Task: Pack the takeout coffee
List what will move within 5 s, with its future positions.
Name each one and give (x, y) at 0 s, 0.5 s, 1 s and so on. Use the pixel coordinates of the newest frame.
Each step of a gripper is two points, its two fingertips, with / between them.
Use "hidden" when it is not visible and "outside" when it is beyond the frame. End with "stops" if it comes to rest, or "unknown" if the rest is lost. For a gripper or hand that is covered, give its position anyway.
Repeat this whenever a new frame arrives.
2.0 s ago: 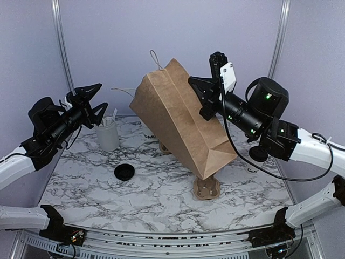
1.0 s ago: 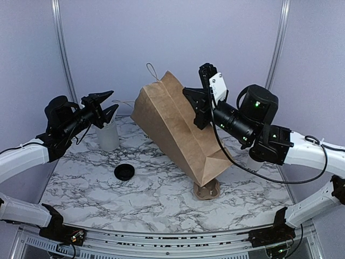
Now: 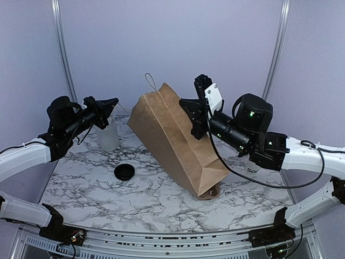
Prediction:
brown paper bag: (177, 139) (178, 152) (153, 153) (152, 154) (152, 156) (151, 159) (150, 162) stops
black plastic lid: (124, 172) (124, 172) (124, 172) (107, 165) (97, 161) stops
robot's left gripper: (117, 100)/(117, 99) (132, 100)/(132, 100) (140, 90)/(140, 89) (137, 100)/(137, 99) (138, 100)/(138, 100) (126, 113)/(126, 113) (124, 113)/(124, 113) (124, 112)/(124, 112) (123, 112)/(123, 111) (124, 114)/(124, 113) (120, 114)/(120, 113)
robot's right gripper: (180, 102)/(180, 102) (186, 111)/(201, 102) (213, 98)/(232, 92) (193, 106)/(215, 104) (210, 112)/(232, 109) (207, 116)/(229, 110) (205, 155)/(222, 150) (214, 178)/(227, 173) (212, 189)/(224, 187) (211, 192)/(223, 192) (202, 196)/(215, 196)

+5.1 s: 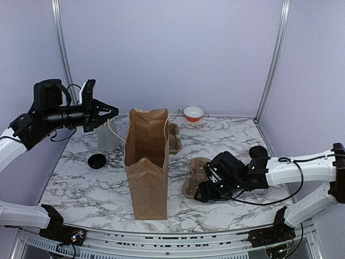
brown paper bag: (148, 163) (148, 163) (148, 163) (148, 163) (148, 163) (148, 163) (148, 163) (147, 161) (145, 155) (135, 162) (142, 163)
cardboard cup carrier: (199, 178) (198, 178) (198, 178) (198, 178) (198, 178) (198, 178) (196, 177) (196, 176) (195, 173) (203, 150) (214, 103)
robot's left gripper: (117, 112)/(118, 111) (115, 111)/(115, 109) (115, 111)/(116, 110) (115, 111)/(116, 110) (117, 112)/(118, 111) (119, 113)/(119, 112) (119, 112)/(119, 111) (119, 113)/(120, 111) (122, 102)/(123, 101) (125, 105)/(125, 105) (140, 111)/(140, 111)
robot's right gripper: (195, 197)/(209, 197) (195, 183)/(209, 176) (193, 174)/(203, 163) (192, 178)/(199, 168) (193, 181)/(199, 173) (193, 179)/(200, 174) (191, 180)/(201, 172) (190, 182)/(198, 175) (192, 175)/(197, 171) (200, 153)/(206, 149) (212, 101)/(220, 98)

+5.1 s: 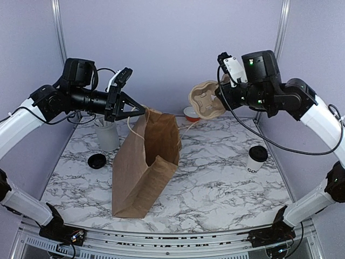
brown paper bag: (144, 163) (160, 170) (161, 172) (161, 172) (160, 173) (161, 174) (174, 160) (188, 158) (191, 172) (190, 176) (189, 174)
cardboard cup carrier: (215, 97) (202, 118) (191, 138) (186, 144) (186, 153) (185, 154) (189, 145) (202, 141) (199, 149) (197, 155) (196, 158)
robot's left gripper: (144, 111)/(144, 111) (160, 116)/(160, 116) (164, 115)/(164, 115) (166, 114)/(166, 114) (166, 114)/(166, 114) (169, 115)/(169, 115) (177, 96)/(177, 96) (197, 90)/(197, 90) (185, 110)/(185, 110) (177, 110)/(177, 110) (177, 109)/(177, 109)
robot's right gripper: (216, 93)/(225, 90) (195, 115)/(202, 109) (191, 128)/(197, 120) (183, 140)/(188, 132) (183, 151)/(186, 143) (181, 152)/(185, 145) (184, 140)/(189, 133) (199, 140)/(204, 132) (198, 146)/(202, 139) (197, 151)/(201, 144) (195, 152)/(200, 146)

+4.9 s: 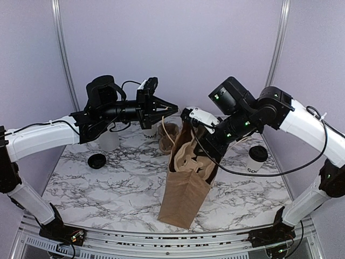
brown paper bag: (189, 174) (188, 173) (188, 173) (188, 174) (187, 172) (186, 170) stops
cardboard cup carrier: (196, 158) (194, 160) (192, 163) (188, 185) (187, 185) stops
robot's left gripper: (177, 109)/(177, 109) (177, 109)/(177, 109) (177, 110)/(177, 110) (177, 110)/(177, 109) (177, 109)/(177, 109) (177, 112)/(177, 111) (177, 114)/(177, 109) (161, 111)/(162, 97) (143, 118)/(152, 106) (129, 127)/(142, 120) (118, 120)/(131, 115)
robot's right gripper: (196, 153)/(200, 146) (192, 155)/(196, 148) (191, 156)/(196, 147) (190, 155)/(197, 143) (188, 146)/(197, 133) (177, 131)/(194, 115) (182, 107)/(204, 94) (198, 89)/(223, 83) (226, 90)/(248, 90) (238, 113)/(258, 117) (253, 138)/(271, 143)

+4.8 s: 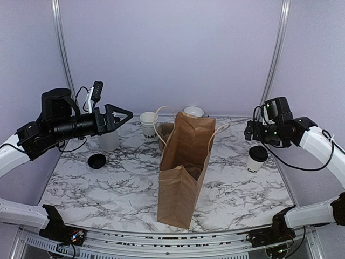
white coffee cup with black lid: (256, 160) (256, 160) (256, 160) (256, 160) (256, 159) (256, 159) (257, 158) (256, 143) (252, 117) (235, 95) (209, 85)
robot's left gripper: (119, 120)/(132, 115) (115, 118)/(129, 113) (115, 114)/(130, 110) (116, 115)/(131, 111) (116, 115)/(131, 111) (117, 117)/(133, 112) (118, 117)/(133, 112) (122, 114)/(136, 109) (134, 115)/(148, 112) (152, 117)/(161, 116) (155, 117)/(160, 117)
robot's right gripper: (246, 132)/(266, 137) (254, 142)/(272, 146) (253, 148)/(269, 151) (253, 150)/(269, 152) (252, 151)/(267, 153) (251, 150)/(267, 152) (252, 150)/(266, 151) (253, 136)/(267, 138) (250, 105)/(265, 108) (244, 83)/(258, 87) (210, 70)/(224, 71)

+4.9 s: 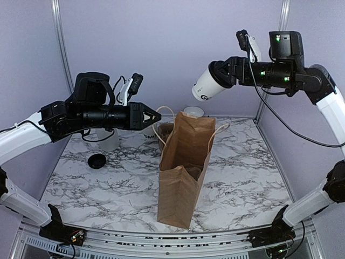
brown paper bag: (184, 168) (184, 169) (184, 169) (182, 171) (179, 173) (164, 169) (159, 164) (177, 163) (188, 161) stops
cardboard cup carrier: (185, 182) (185, 182) (185, 183) (181, 184) (176, 186) hidden hidden hidden hidden hidden hidden
white coffee cup with black lid: (212, 81) (196, 101) (186, 116) (183, 124) (181, 130) (178, 123) (176, 113) (179, 120) (181, 132) (177, 138) (177, 148)
robot's left gripper: (155, 118)/(161, 117) (156, 117)/(156, 117) (151, 123)/(152, 123) (144, 121)/(144, 121) (150, 123)/(150, 123) (145, 112)/(145, 112) (157, 98)/(158, 98) (167, 87)/(167, 87) (168, 120)/(168, 120) (162, 120)/(162, 120) (162, 123)/(162, 123)
robot's right gripper: (215, 71)/(229, 72) (184, 88)/(201, 87) (187, 102)/(204, 101) (174, 121)/(192, 117) (172, 129)/(190, 123) (174, 106)/(192, 103) (167, 102)/(185, 100) (177, 104)/(194, 102) (173, 124)/(189, 121) (169, 128)/(186, 124) (170, 141)/(186, 134)

